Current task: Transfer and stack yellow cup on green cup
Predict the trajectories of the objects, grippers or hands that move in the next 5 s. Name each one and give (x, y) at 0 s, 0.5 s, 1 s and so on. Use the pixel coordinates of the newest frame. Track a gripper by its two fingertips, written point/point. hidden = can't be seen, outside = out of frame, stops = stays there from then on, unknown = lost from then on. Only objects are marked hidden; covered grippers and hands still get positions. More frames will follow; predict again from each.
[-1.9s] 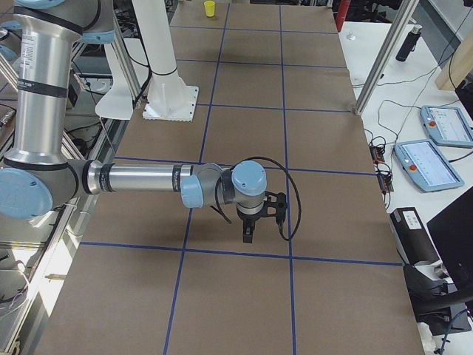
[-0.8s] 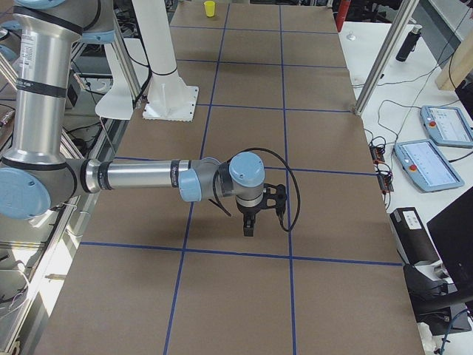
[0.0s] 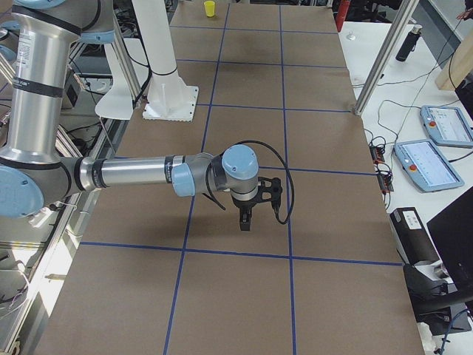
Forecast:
robot's left gripper: outside/(235, 3) outside/(228, 8) outside/(223, 1) (207, 6)/(219, 9) (201, 8)/(213, 10) (199, 13)/(211, 14) (200, 12)/(211, 13) (201, 9)/(212, 10) (202, 7)/(213, 8) (204, 0)/(212, 2) outside

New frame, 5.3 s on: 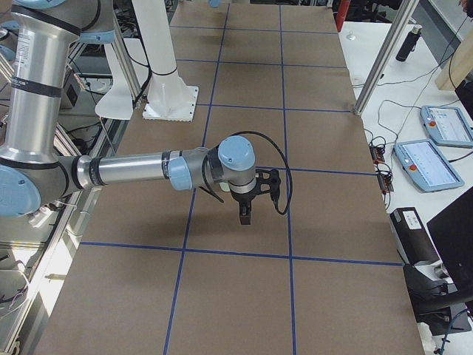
yellow cup: hidden hidden hidden hidden hidden (307, 13) (302, 31) (288, 47) (271, 59) (264, 64) (259, 67)
robot's left gripper: outside outside outside outside outside/(297, 0) (302, 9)/(307, 15) (306, 32)/(308, 37) (291, 53)/(287, 56) (274, 68)/(266, 67) (269, 72)/(260, 71) (263, 75)/(254, 74)
robot's right gripper: (248, 194)/(248, 219) (251, 193)/(251, 218) (252, 193)/(252, 218) (258, 193)/(258, 218) (260, 192)/(260, 217) (259, 192)/(260, 217) (261, 190)/(262, 214) (259, 187)/(260, 212) (268, 173)/(269, 196) (281, 126)/(283, 145) (272, 93)/(272, 111)

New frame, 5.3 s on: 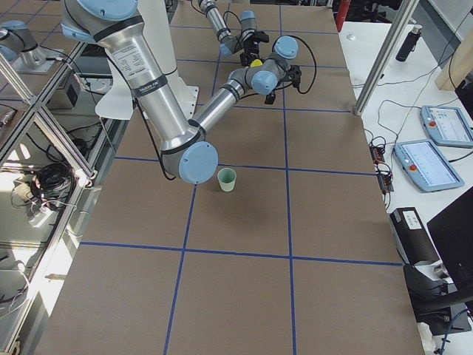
yellow cup: (256, 69) hidden hidden hidden hidden hidden (248, 77) stops
robot's right gripper: (266, 85)/(267, 102) (261, 77)/(262, 94) (256, 72)/(258, 89) (253, 71)/(255, 88) (250, 71)/(252, 87) (250, 70)/(252, 85) (252, 69)/(252, 84) (252, 72)/(253, 84) (251, 74)/(251, 85) stops

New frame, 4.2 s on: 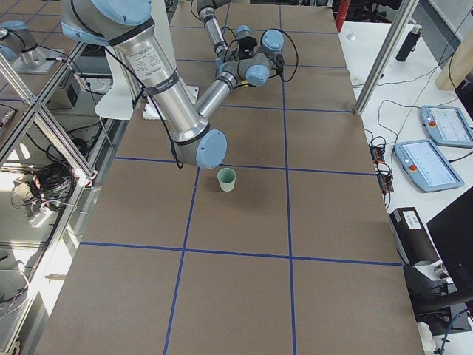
yellow cup: (248, 77) (248, 77) (248, 77) (248, 77) (249, 78) (250, 78) (253, 82) (258, 88) (267, 96) (274, 108) (278, 121)
robot's left gripper: (254, 81)/(241, 81) (254, 81)/(242, 81) (254, 81)/(242, 81) (254, 81)/(241, 81) (256, 80)/(240, 80) (258, 79)/(241, 79) (258, 78)/(240, 79) (258, 78)/(241, 79) (268, 75)/(252, 76) (289, 64)/(275, 69) (305, 44)/(295, 52)
robot's right gripper: (250, 74)/(250, 85) (249, 75)/(249, 85) (248, 79)/(249, 82) (248, 80)/(249, 81) (249, 80)/(249, 81) (249, 80)/(249, 81) (253, 84)/(253, 85) (257, 92)/(257, 92) (265, 99)/(265, 99) (278, 106)/(277, 106) (292, 115)/(292, 116)

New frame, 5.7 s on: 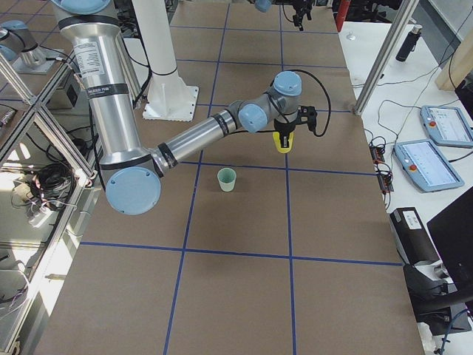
yellow cup: (283, 141) (265, 148) (248, 155) (234, 162) (230, 166) (229, 170) (228, 174) (227, 177) (227, 177) (227, 177) hidden
robot's left gripper: (307, 22)/(300, 32) (303, 18)/(296, 27) (297, 17)/(289, 27) (295, 18)/(288, 27) (295, 17)/(288, 27) (295, 18)/(287, 27) (295, 17)/(287, 27) (295, 9)/(288, 18) outside outside outside
robot's right gripper: (285, 145)/(285, 145) (259, 147)/(259, 147) (244, 158)/(244, 159) (235, 166)/(235, 166) (232, 169)/(232, 170) (232, 172)/(232, 172) (232, 164)/(234, 174) (251, 157)/(251, 175) (274, 161)/(272, 182) (270, 179)/(267, 202) (259, 203)/(256, 226)

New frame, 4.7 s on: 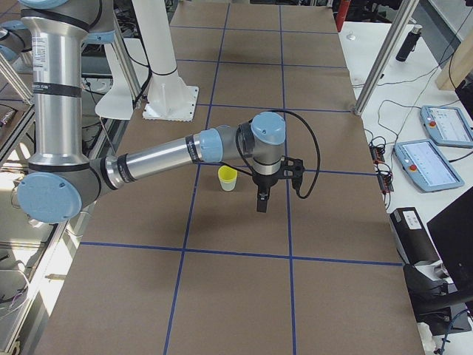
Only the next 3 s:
robot's right gripper: (265, 186)/(262, 209) (258, 206)/(255, 230) (262, 217)/(260, 241) (265, 213)/(263, 238) stops

